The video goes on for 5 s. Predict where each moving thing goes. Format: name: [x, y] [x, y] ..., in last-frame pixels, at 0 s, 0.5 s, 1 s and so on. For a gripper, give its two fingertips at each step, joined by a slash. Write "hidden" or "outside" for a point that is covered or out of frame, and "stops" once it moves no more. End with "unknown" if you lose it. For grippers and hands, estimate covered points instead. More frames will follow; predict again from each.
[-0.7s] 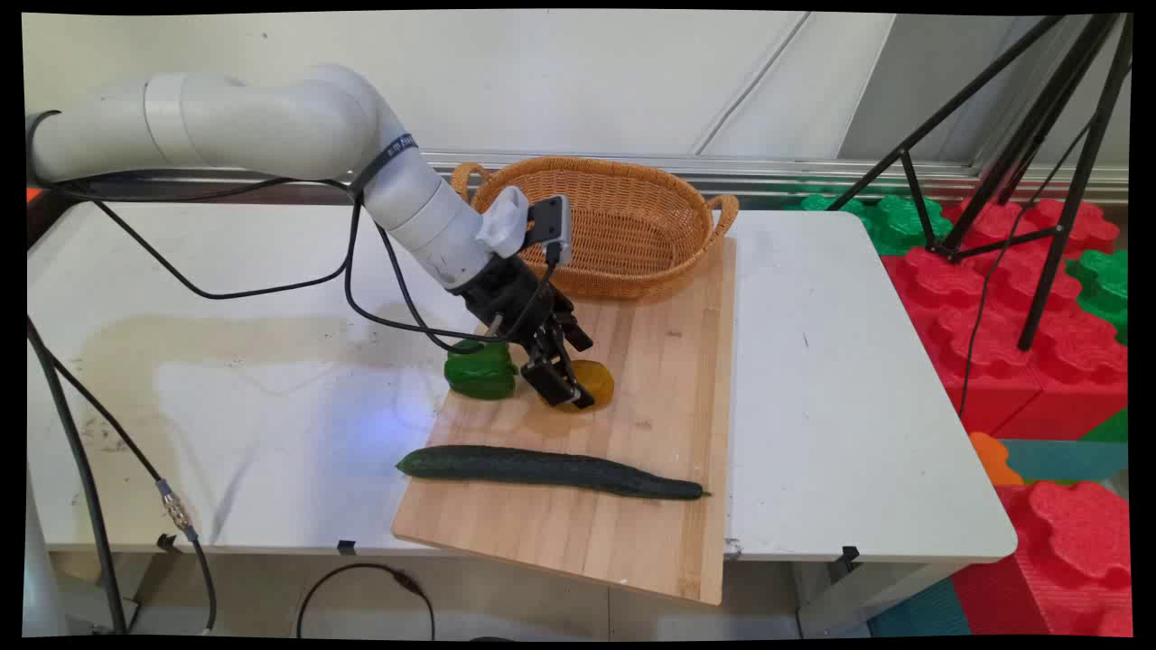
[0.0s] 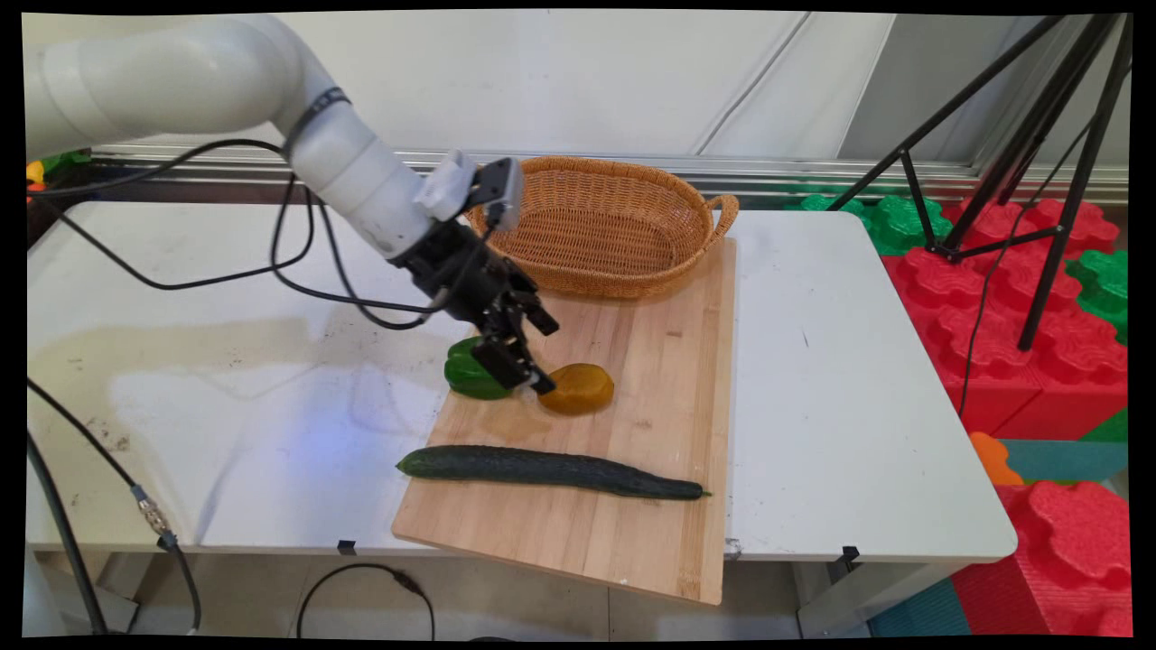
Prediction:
dark green cucumber: [549, 469] [549, 469] [549, 469] [549, 469] [549, 469] [550, 472] [550, 471] [544, 450] [540, 389] [551, 282] [561, 205]
black robot gripper: [547, 388]/[553, 329] [502, 421]/[514, 358] [461, 455]/[479, 387] [462, 488]/[482, 414] [478, 504]/[494, 430] [489, 499]/[499, 444] [494, 484]/[499, 452] [486, 465]/[491, 431] [476, 413]/[479, 379] [492, 318]/[490, 287] [512, 245]/[508, 220]

